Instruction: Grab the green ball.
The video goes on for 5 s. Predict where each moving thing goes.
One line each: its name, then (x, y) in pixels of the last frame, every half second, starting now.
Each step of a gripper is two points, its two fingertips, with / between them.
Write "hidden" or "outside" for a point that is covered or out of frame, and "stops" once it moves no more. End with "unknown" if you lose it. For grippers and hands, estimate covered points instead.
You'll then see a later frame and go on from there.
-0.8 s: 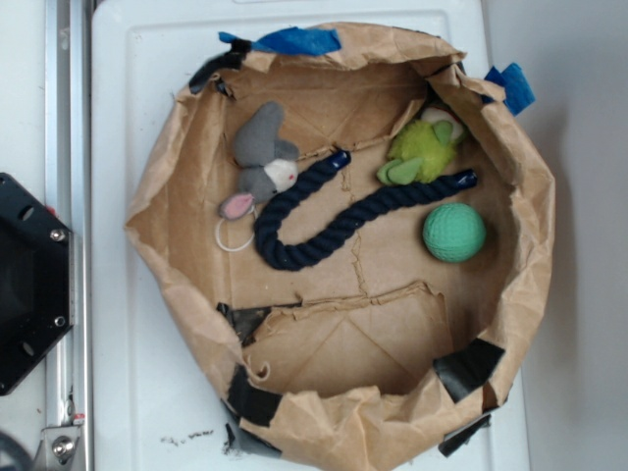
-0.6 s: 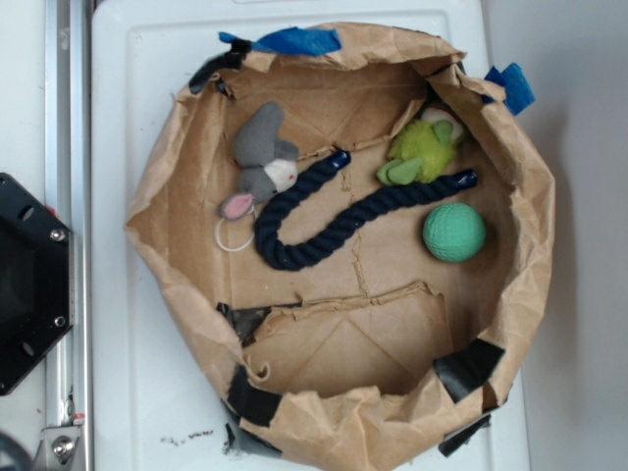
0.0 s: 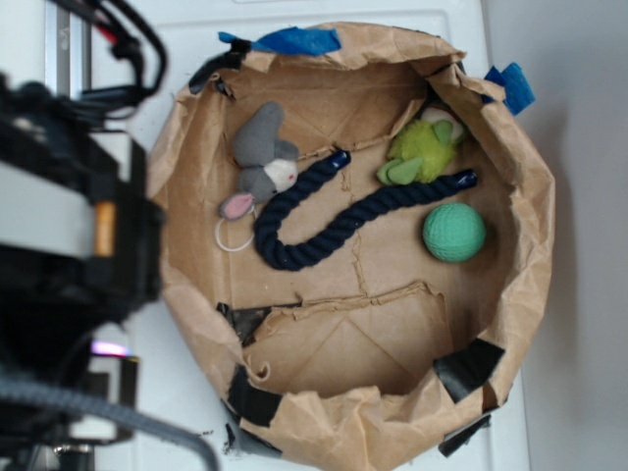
green ball: (453, 233) (453, 233) (453, 233) (453, 233) (453, 233) (453, 233) (453, 233) (453, 233) hidden hidden (438, 242)
robot's right gripper: (145, 215)/(133, 369) (283, 219)/(273, 340) (330, 188)/(334, 290) (357, 192)/(366, 290) (357, 194)/(366, 293) (396, 191)/(396, 283) (441, 182)/(443, 272) (452, 177)/(454, 265) (460, 196)/(457, 278) (459, 208)/(457, 265) (453, 213)/(453, 262)

